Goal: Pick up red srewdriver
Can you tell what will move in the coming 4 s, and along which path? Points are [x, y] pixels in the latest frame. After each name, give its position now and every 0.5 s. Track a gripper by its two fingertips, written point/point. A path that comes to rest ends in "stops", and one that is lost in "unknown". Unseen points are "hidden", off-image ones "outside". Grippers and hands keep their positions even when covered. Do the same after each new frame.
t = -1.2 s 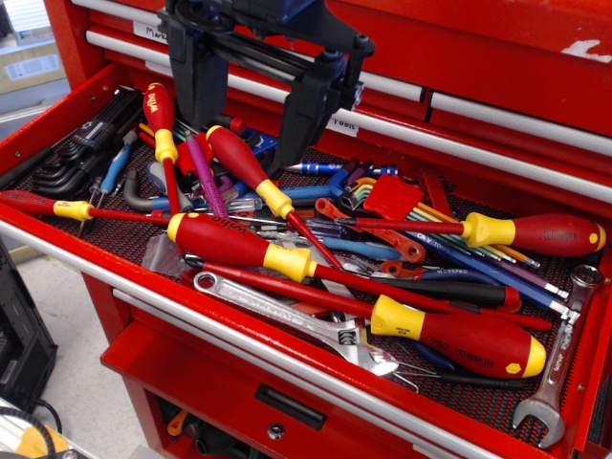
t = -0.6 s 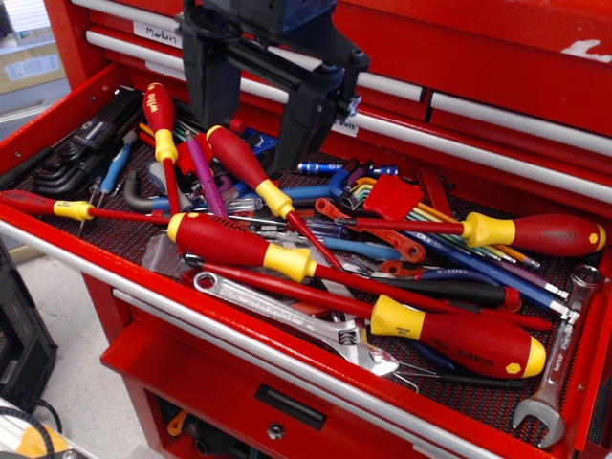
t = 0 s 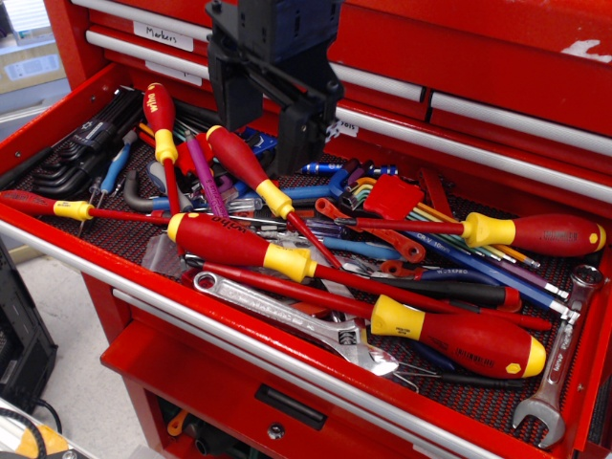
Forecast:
large red and yellow screwdriver: [306, 264] [306, 264] [306, 264] [307, 265] [306, 265] [300, 263] [269, 222] [212, 139] [185, 88]
black robot gripper: [240, 126]/[290, 174] [265, 164]/[306, 206] [264, 194]/[291, 239] [274, 226]/[293, 269] [281, 249]/[294, 287] [281, 254]/[291, 281] [259, 216]/[270, 237] [224, 140]/[233, 160] [200, 86]/[207, 103]

